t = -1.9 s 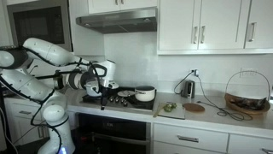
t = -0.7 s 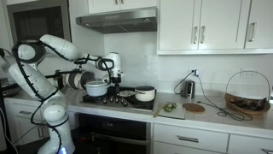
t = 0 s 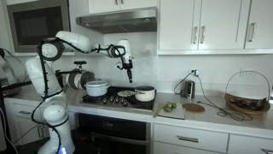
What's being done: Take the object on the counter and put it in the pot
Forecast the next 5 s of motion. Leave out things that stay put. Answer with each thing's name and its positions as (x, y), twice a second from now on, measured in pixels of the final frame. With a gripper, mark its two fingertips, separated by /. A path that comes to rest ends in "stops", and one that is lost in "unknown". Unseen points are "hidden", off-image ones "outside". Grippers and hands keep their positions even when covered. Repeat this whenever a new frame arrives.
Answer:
gripper: (131, 83)/(130, 80) (144, 80)/(144, 77) (153, 87)/(153, 84) (159, 91)/(159, 87) (164, 93)/(163, 90) (168, 99)/(167, 95) (169, 101)/(167, 98) (168, 102)/(167, 99) (169, 103)/(168, 100) (169, 105)/(168, 102) (170, 105)/(169, 102)

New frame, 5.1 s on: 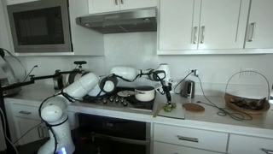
small brown mushroom: (170, 104) (170, 104) (170, 104) (167, 99) (165, 93) (162, 87) (157, 82) (152, 81) (147, 82) (144, 84) (142, 87)
gripper: (170, 105)/(169, 102) (170, 106)/(169, 104) (170, 106)/(170, 105) (170, 104)/(169, 103) (166, 93)/(165, 93) (163, 87)/(163, 86) (158, 81)/(157, 81) (153, 80)/(152, 79) (147, 81)/(147, 80) (143, 82)/(142, 82) (142, 86)/(141, 86)

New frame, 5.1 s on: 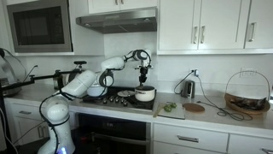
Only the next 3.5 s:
gripper: (141, 87)/(141, 87) (141, 88)/(140, 87) (142, 88)/(141, 88) (144, 87)/(141, 87) (145, 86)/(141, 85) (144, 82)/(140, 81) (142, 75)/(138, 75) (139, 68)/(135, 68)

